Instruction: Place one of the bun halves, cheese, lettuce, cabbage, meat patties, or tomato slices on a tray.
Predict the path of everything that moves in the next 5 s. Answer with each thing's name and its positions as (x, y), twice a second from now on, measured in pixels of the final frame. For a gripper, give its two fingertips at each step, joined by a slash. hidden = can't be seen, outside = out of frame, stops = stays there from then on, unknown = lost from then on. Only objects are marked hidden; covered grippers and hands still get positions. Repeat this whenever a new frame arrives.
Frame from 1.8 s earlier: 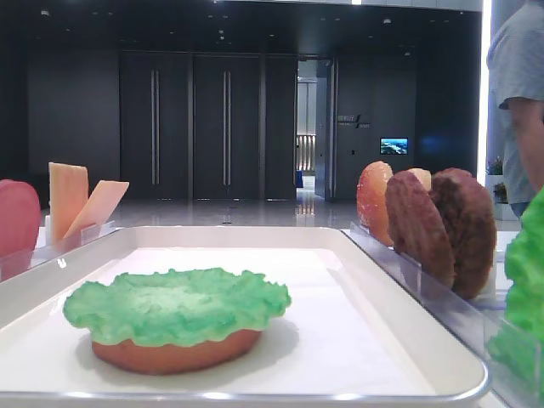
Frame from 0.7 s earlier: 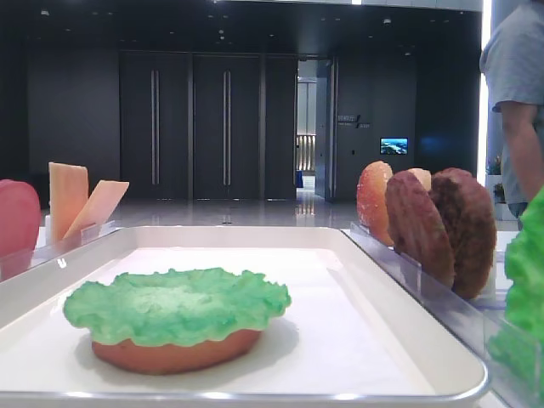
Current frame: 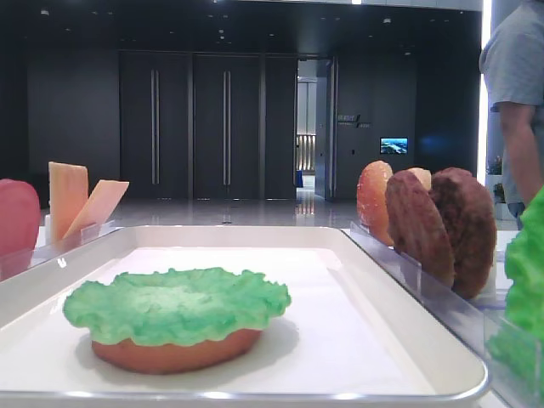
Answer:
red tomato slice: (12, 230) (12, 230) (12, 230) (12, 230) (12, 230) (12, 230) (12, 230) (12, 230) (14, 230) (31, 204) (61, 156)
robot's left gripper: outside outside outside outside/(14, 106) outside/(78, 133) outside/(69, 167) outside/(62, 203) outside/(53, 229) (6, 227)/(27, 232) (16, 204)/(23, 205) (61, 90)/(68, 89)

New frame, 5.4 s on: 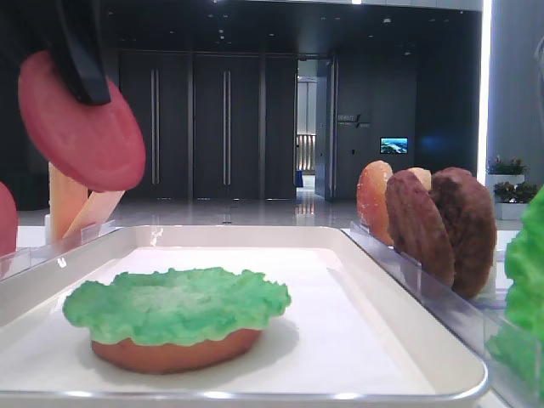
red tomato slice: (82, 122) (132, 189) (173, 216) (202, 226) (216, 236) (206, 246) (195, 257) (184, 277) (176, 297) stops
robot's left gripper: (81, 116)/(88, 112) (126, 179)/(133, 174) (171, 208)/(178, 203) (210, 203)/(216, 198) (217, 222)/(223, 216) (203, 235)/(209, 230) (190, 247)/(197, 241) (131, 287)/(202, 239) (89, 136)/(162, 91) outside outside

